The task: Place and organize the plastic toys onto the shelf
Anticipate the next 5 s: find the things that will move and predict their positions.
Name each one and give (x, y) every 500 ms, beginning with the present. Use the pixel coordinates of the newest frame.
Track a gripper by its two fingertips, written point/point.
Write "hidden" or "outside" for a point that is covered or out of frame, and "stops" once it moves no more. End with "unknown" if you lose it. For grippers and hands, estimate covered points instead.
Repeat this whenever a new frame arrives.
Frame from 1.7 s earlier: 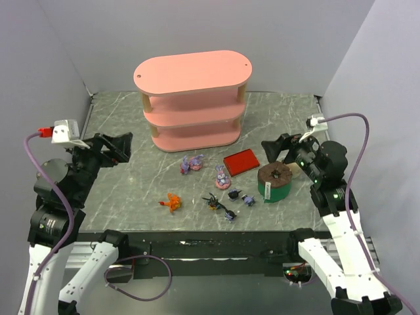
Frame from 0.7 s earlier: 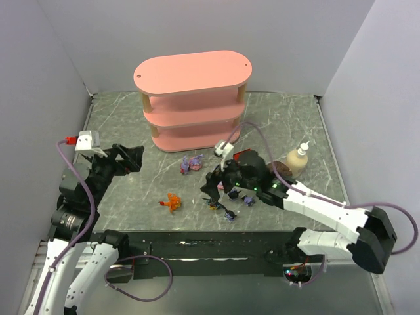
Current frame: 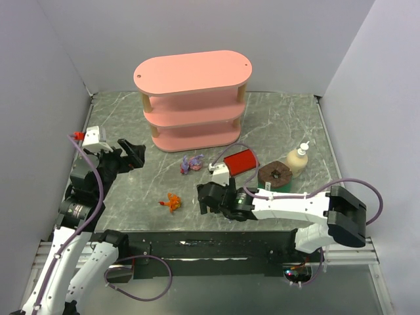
black and yellow dragon toy: hidden hidden hidden (213, 200) (211, 189) (207, 186) (205, 192) (204, 196) stops
robot's left gripper: (121, 149)/(143, 145) (121, 150)/(143, 146) (120, 150)/(143, 146) (121, 150)/(143, 146) (132, 153)/(153, 151) (166, 166)/(177, 179) (181, 179)/(187, 195) (191, 193)/(197, 204) (192, 193)/(197, 201) (191, 192)/(196, 199) (196, 198)/(196, 198)
robot's right gripper: (203, 202)/(223, 198) (206, 203)/(220, 201) (206, 198)/(211, 198) (210, 197)/(210, 197) (210, 185)/(210, 185) (211, 177)/(211, 177) (207, 189)/(207, 189) stops

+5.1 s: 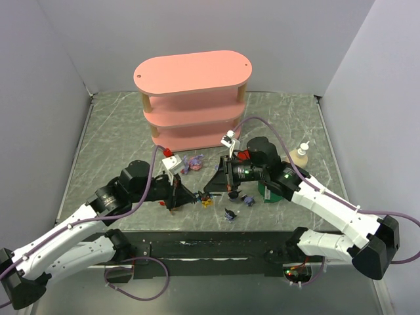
black and yellow dragon toy: (206, 199) (205, 198) (205, 198) (203, 192) (203, 176) (217, 148) (224, 127) (224, 118) (223, 113) (223, 109) (224, 107)
robot's left gripper: (195, 197)/(195, 197) (193, 195)/(197, 202) (195, 198)/(195, 198) (192, 192)/(192, 192) (189, 179)/(189, 179) (207, 147)/(207, 147) (213, 124)/(213, 124) (217, 119)/(217, 119) (215, 114)/(215, 114) (215, 110)/(216, 111) (212, 106)/(217, 113)
robot's right gripper: (204, 189)/(204, 189) (204, 189)/(204, 189) (203, 189)/(203, 189) (200, 183)/(207, 181) (213, 175)/(225, 172) (238, 169)/(254, 169) (250, 169)/(267, 170) (251, 169)/(269, 170) (251, 169)/(269, 170) stops

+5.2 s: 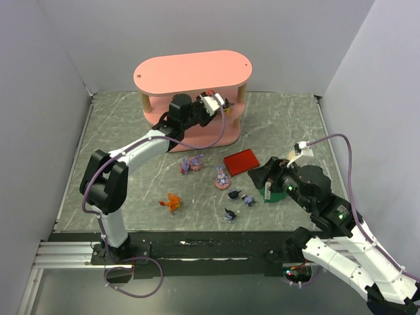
orange dragon toy: (173, 202) (173, 202) (173, 202) (173, 202) (173, 202) (173, 202) (172, 201) (172, 198) (172, 192) (175, 174) (191, 164)
robot's left gripper: (211, 103)/(217, 111) (207, 100)/(214, 107) (203, 106)/(212, 116) (189, 108)/(202, 118) (158, 118)/(180, 123) (127, 134)/(149, 141) (149, 149)/(168, 163) (151, 151)/(169, 166) (149, 150)/(167, 164) (134, 147)/(155, 153) (165, 157)/(178, 160)
robot's right gripper: (248, 171)/(266, 172) (248, 171)/(265, 172) (248, 172)/(265, 173) (244, 174)/(262, 174) (203, 186)/(221, 179) (176, 202)/(187, 185) (171, 207)/(177, 189) (171, 206)/(176, 193) (172, 195)/(177, 189) (170, 175)/(178, 170) (194, 166)/(203, 162)

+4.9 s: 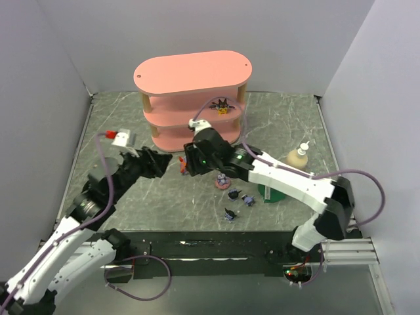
orange dragon toy: (188, 164) (203, 164) (214, 164) (215, 167) (215, 166) (216, 166) (213, 158) (195, 140) (175, 124) (178, 118) (179, 114)
robot's left gripper: (157, 152)/(171, 155) (199, 175)/(205, 179) (201, 171)/(207, 177) (204, 163)/(214, 173) (209, 167)/(213, 172) (212, 169)/(212, 169) (207, 162)/(207, 162) (182, 139)/(182, 139) (167, 127)/(167, 127) (172, 118)/(172, 118) (172, 115)/(172, 115)
robot's right gripper: (187, 167)/(197, 164) (209, 163)/(219, 160) (215, 168)/(225, 165) (215, 172)/(225, 168) (215, 171)/(225, 168) (216, 171)/(226, 168) (214, 171)/(232, 165) (228, 166)/(249, 161) (232, 165)/(254, 161) (234, 163)/(257, 159) (236, 161)/(259, 158)

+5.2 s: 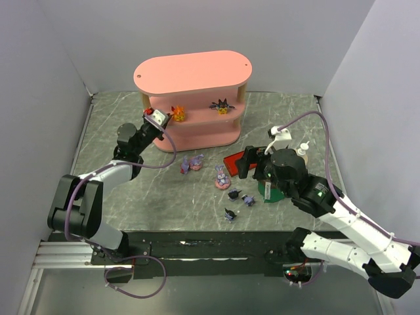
orange dragon toy: (178, 114) (172, 112) stops
robot's left gripper: (170, 115)/(171, 115) (164, 114)/(164, 114) (162, 113)/(165, 115) (157, 111)/(166, 117) (149, 110)/(161, 116) (145, 111)/(158, 116) (115, 113)/(139, 111) (111, 120)/(130, 110) (127, 149)/(144, 141) (131, 156)/(149, 149) (131, 156)/(149, 149)
robot's right gripper: (236, 161)/(259, 158) (236, 160)/(259, 158) (236, 160)/(258, 158) (236, 160)/(258, 158) (235, 162)/(257, 160) (235, 162)/(257, 160) (234, 168)/(256, 165) (225, 183)/(245, 179) (213, 177)/(230, 171) (215, 176)/(224, 173) (216, 173)/(224, 171)

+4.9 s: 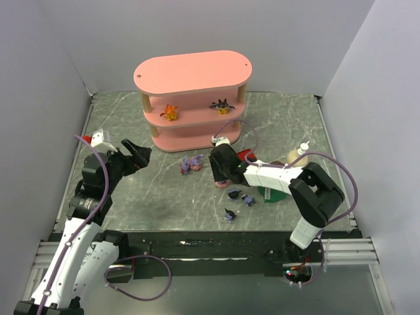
purple bunny toy with pink base: (222, 177) (224, 169) hidden hidden hidden (215, 156) (214, 168) (213, 172) hidden hidden (211, 173)
robot's left gripper: (131, 156)/(149, 149) (131, 156)/(149, 149) (131, 156)/(150, 149) (134, 157)/(152, 150) (135, 158)/(153, 151) (148, 161)/(165, 156) (154, 167)/(169, 161) stops
robot's right gripper: (216, 174)/(224, 172) (217, 164)/(225, 162) (221, 150)/(229, 149) (220, 140)/(228, 140) (221, 136)/(229, 136) (215, 146)/(223, 146) (209, 167)/(216, 166) (206, 171)/(222, 168) (205, 179)/(220, 176) (204, 174)/(219, 172) (206, 173)/(219, 171)

